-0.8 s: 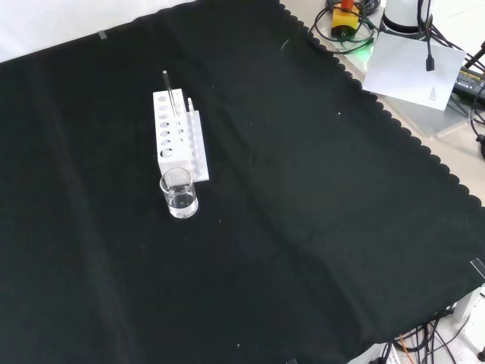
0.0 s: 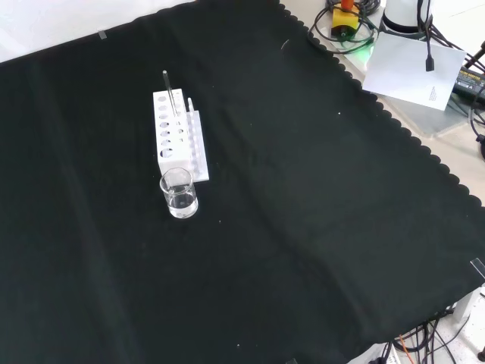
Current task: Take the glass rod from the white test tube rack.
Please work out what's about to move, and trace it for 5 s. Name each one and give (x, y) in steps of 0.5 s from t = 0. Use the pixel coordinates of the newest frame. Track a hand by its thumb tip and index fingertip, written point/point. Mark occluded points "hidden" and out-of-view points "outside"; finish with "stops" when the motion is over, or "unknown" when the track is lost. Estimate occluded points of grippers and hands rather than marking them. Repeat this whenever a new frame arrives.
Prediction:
white robot hand: outside outside outside (204, 8)/(136, 0) (190, 33)/(127, 11) (195, 52)/(136, 35) (194, 61)/(138, 50) (187, 72)/(135, 65) (182, 78)/(139, 74) (179, 83)/(143, 80) (175, 82)/(150, 80)

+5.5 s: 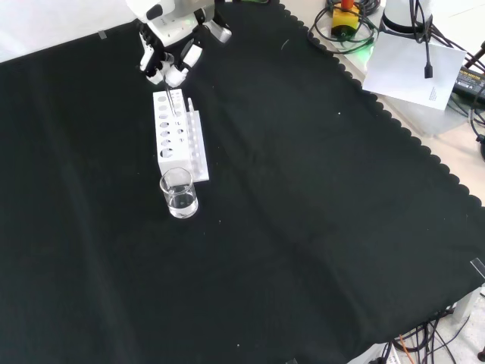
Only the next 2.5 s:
glass rod: (173, 110) (173, 106) (170, 77) (173, 54) (182, 50) (189, 52)
white robot hand: (171, 80)/(157, 80) (172, 74)/(159, 74) (175, 39)/(160, 38) (182, 13)/(167, 10) (194, 5)/(178, 1) (202, 5)/(186, 1)

